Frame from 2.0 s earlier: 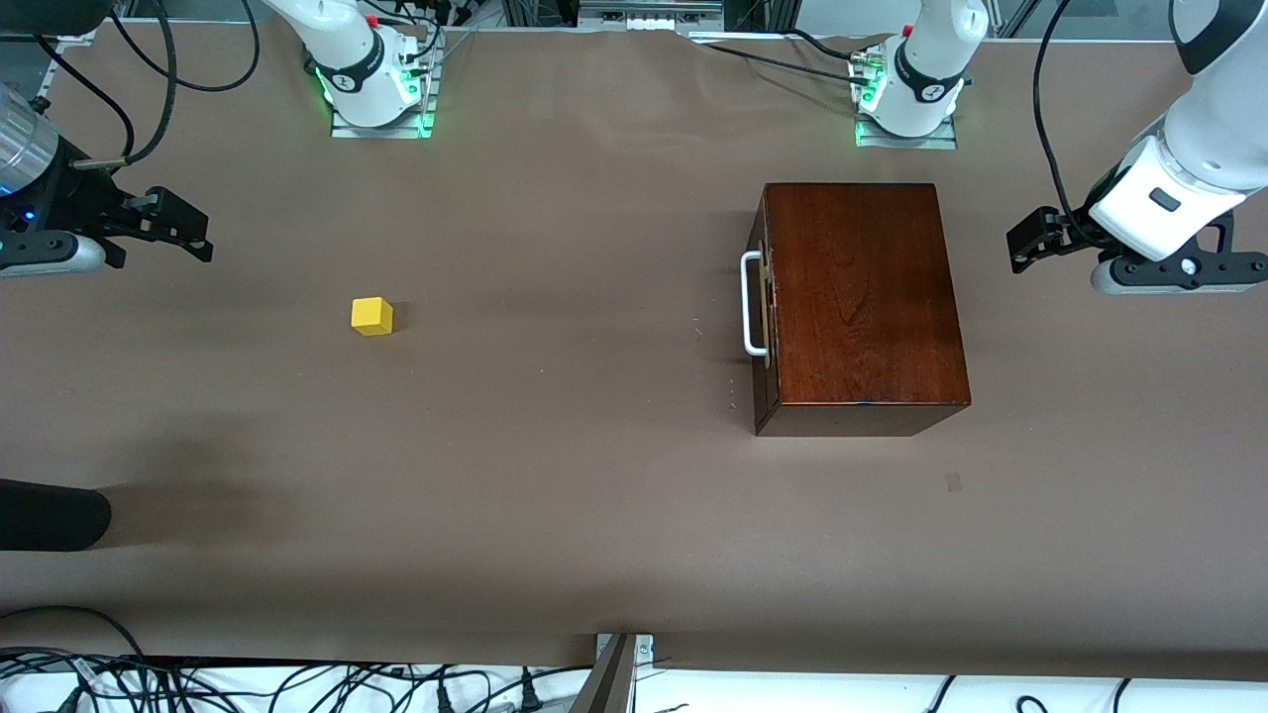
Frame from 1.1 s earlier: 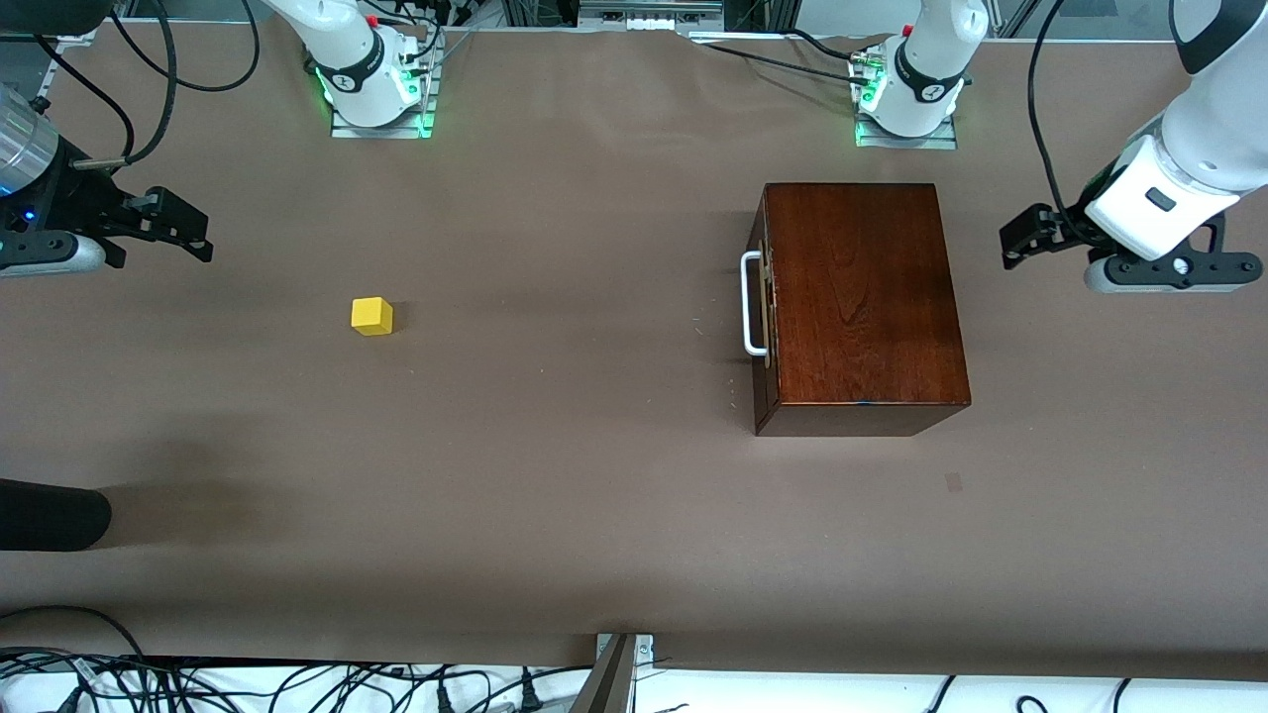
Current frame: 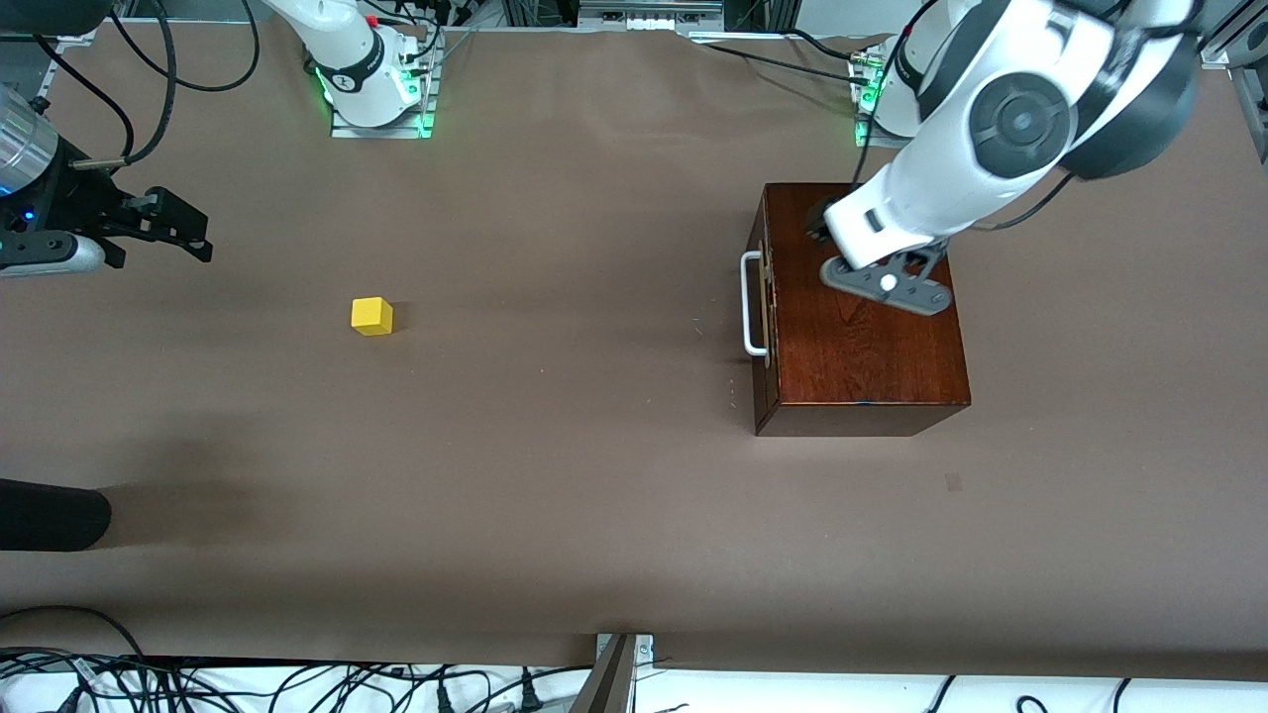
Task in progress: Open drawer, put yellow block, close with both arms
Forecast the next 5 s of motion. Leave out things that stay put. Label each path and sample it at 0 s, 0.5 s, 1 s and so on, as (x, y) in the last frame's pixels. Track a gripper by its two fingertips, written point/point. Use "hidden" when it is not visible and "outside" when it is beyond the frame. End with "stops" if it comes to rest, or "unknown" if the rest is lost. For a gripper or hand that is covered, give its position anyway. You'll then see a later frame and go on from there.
wooden drawer with white handle: (844, 307) (844, 307) (844, 307) (844, 307) (842, 307) (841, 307) (829, 307) (804, 307) (798, 307) (794, 307) (778, 307)
robot's left gripper: (824, 236)/(891, 257) (751, 243)/(814, 260) (707, 263)/(767, 271) (697, 279)/(754, 282) (701, 292)/(755, 292) (695, 299)/(748, 297) (681, 303)/(735, 300) (650, 308)/(704, 301) (647, 310)/(700, 302) (641, 309)/(695, 301) (611, 306)/(667, 301)

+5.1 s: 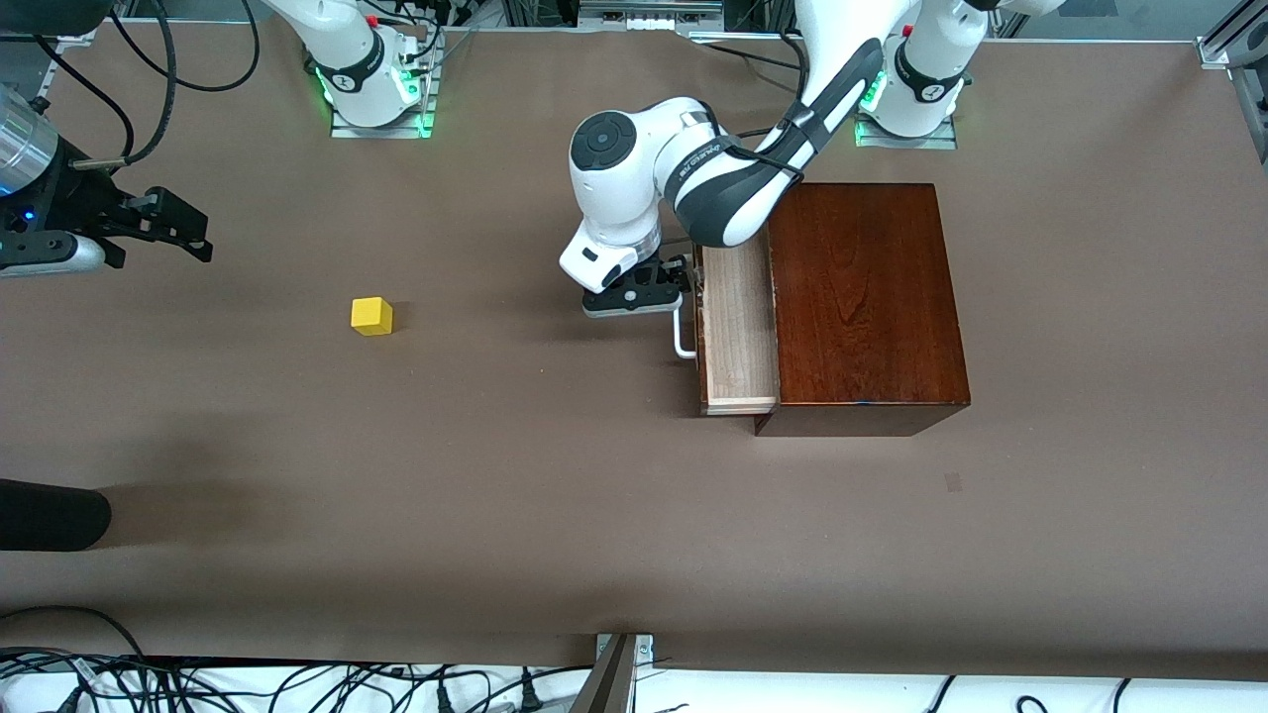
robot's left gripper: (613, 305)/(669, 299) (653, 291)/(715, 286) (795, 275)/(871, 271) (979, 276)/(1061, 281) (1070, 264)/(1151, 271) (1073, 250)/(1155, 257) (1075, 242)/(1156, 249) stops
robot's right gripper: (126, 260)/(205, 255) (126, 260)/(206, 255) (140, 251)/(218, 244) (210, 289)/(280, 281) (268, 333)/(331, 323) (305, 332)/(361, 324) (323, 321)/(375, 315) (331, 313)/(382, 308) (341, 318)/(387, 313) (353, 319)/(382, 316) (347, 325)/(377, 321)

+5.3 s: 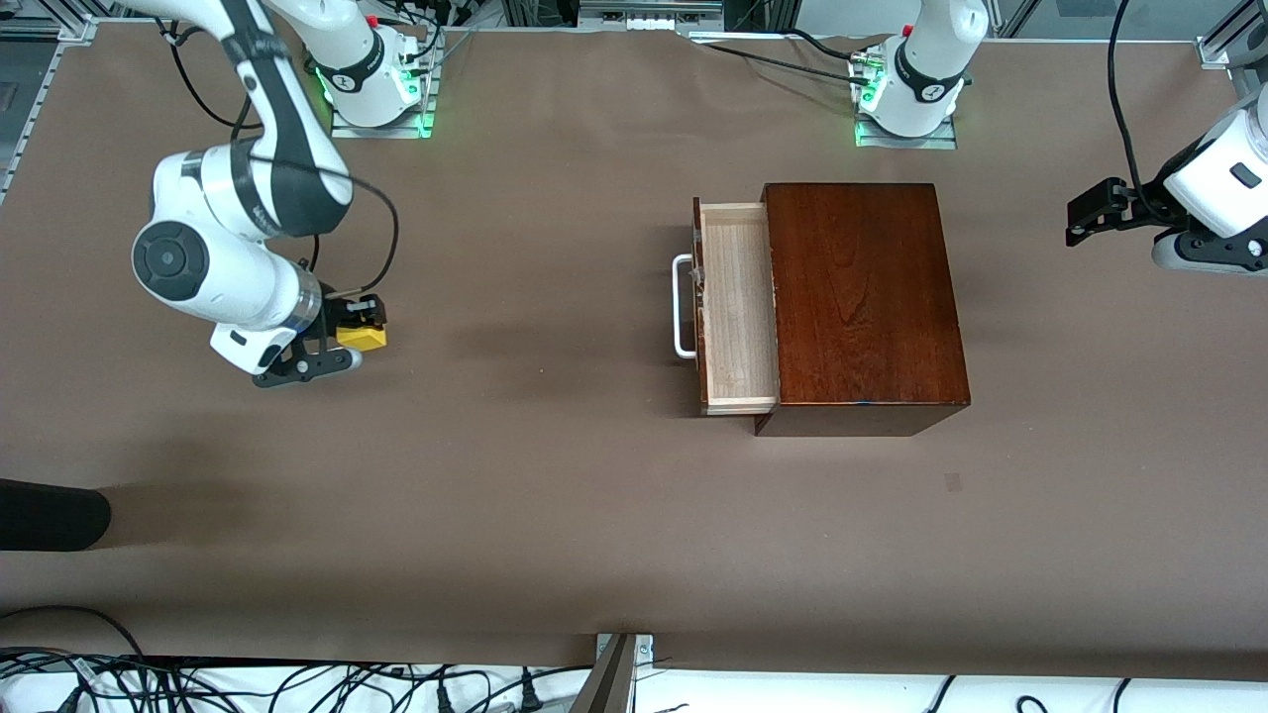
yellow block: (361, 331) (474, 288) (599, 263) (695, 242) (727, 236) (730, 255) (731, 266) stops
robot's right gripper: (343, 332)/(376, 325) (439, 323)/(474, 305) (600, 283)/(625, 257) (691, 243)/(707, 215) (725, 246)/(734, 218) (729, 270)/(733, 242) (732, 280)/(734, 254) (728, 285)/(728, 259) (724, 288)/(724, 262) (722, 295)/(723, 258) (732, 290)/(734, 244)

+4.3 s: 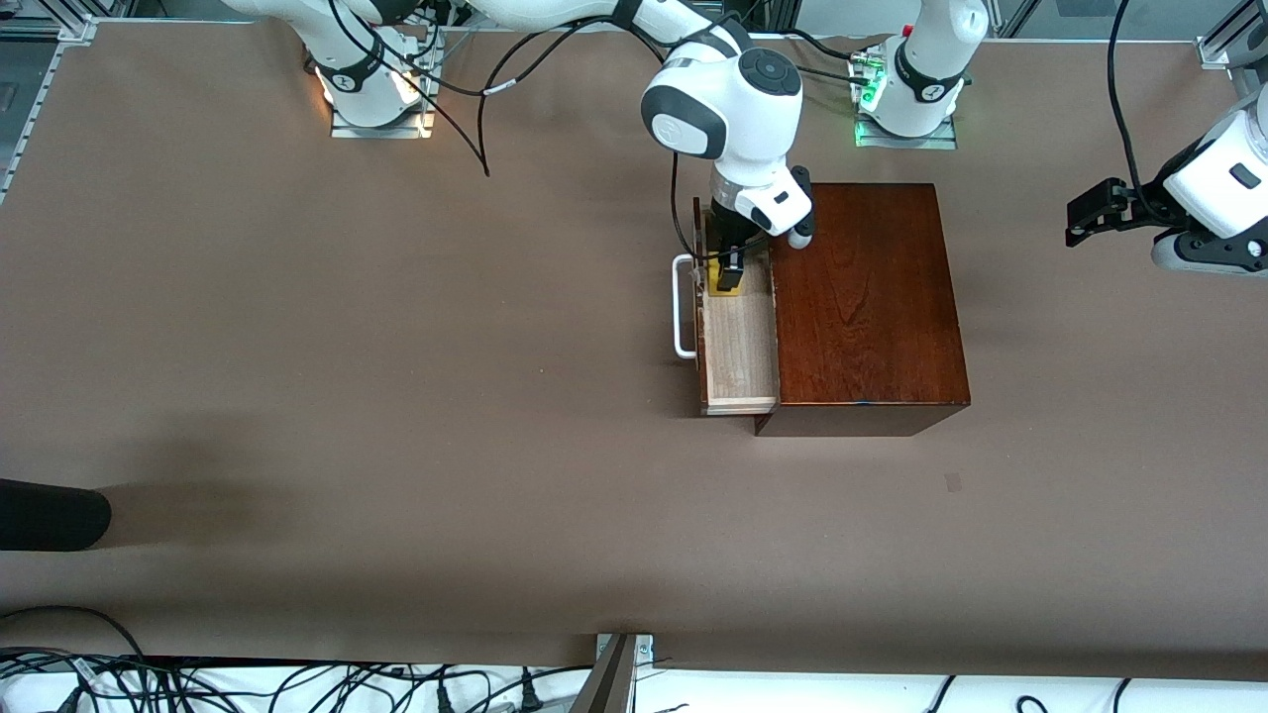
robot's left gripper: (1071, 237)/(1153, 244) (1071, 237)/(1153, 244) (1070, 234)/(1152, 241) (1029, 210)/(1106, 224) (949, 187)/(997, 240) (788, 216)/(813, 278) (654, 203)/(667, 263) (650, 243)/(653, 299) (649, 265)/(641, 317) (653, 269)/(644, 320) (666, 264)/(657, 315)
robot's right gripper: (723, 289)/(724, 261) (725, 295)/(726, 250) (710, 295)/(725, 244) (502, 365)/(558, 308) (289, 342)/(366, 295) (192, 288)/(269, 257) (122, 256)/(198, 235) (111, 255)/(191, 236) (101, 257)/(183, 239) (114, 257)/(196, 237) (115, 258)/(196, 238)

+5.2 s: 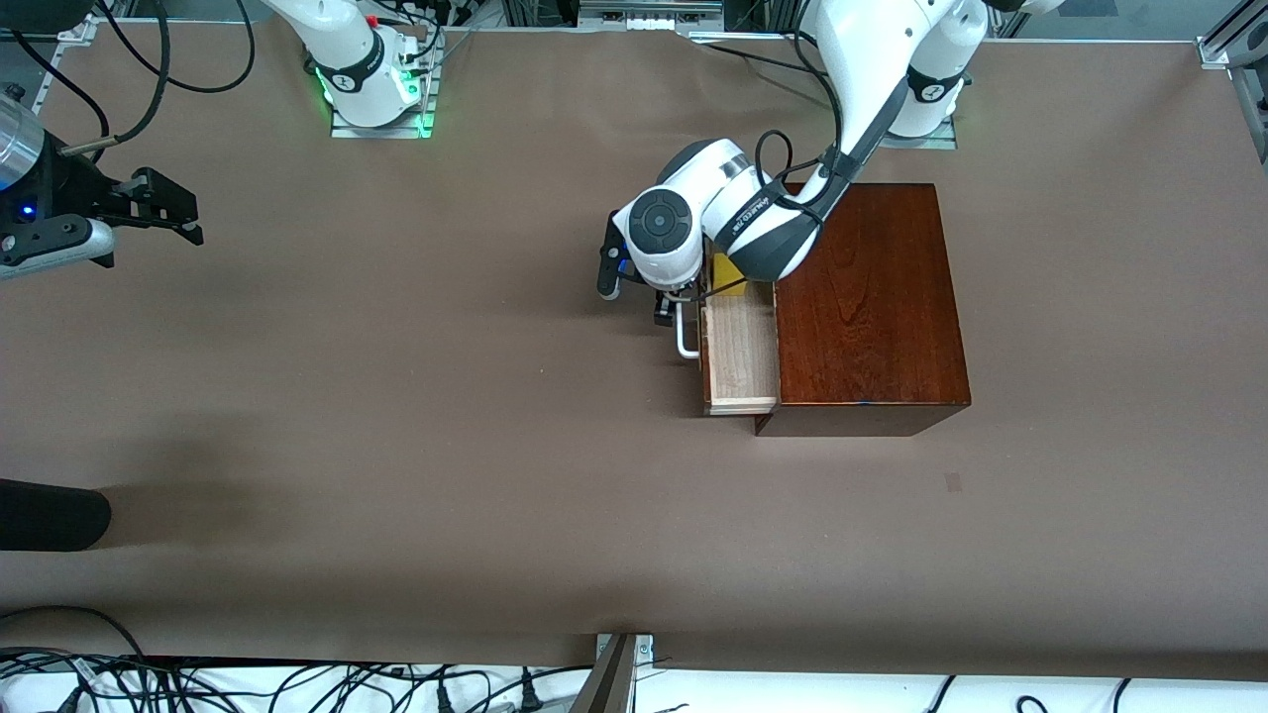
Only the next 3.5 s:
yellow block: (729, 273) (758, 273) hidden hidden hidden hidden hidden hidden
wooden drawer with white handle: (779, 307) (810, 307) (828, 307) (840, 307) stops
robot's left gripper: (678, 258)/(670, 310) (710, 258)/(704, 311) (728, 257)/(724, 310) (740, 256)/(737, 310) (744, 255)/(741, 309) (744, 257)/(755, 316) (824, 249)/(855, 312) (979, 274)/(1043, 329)

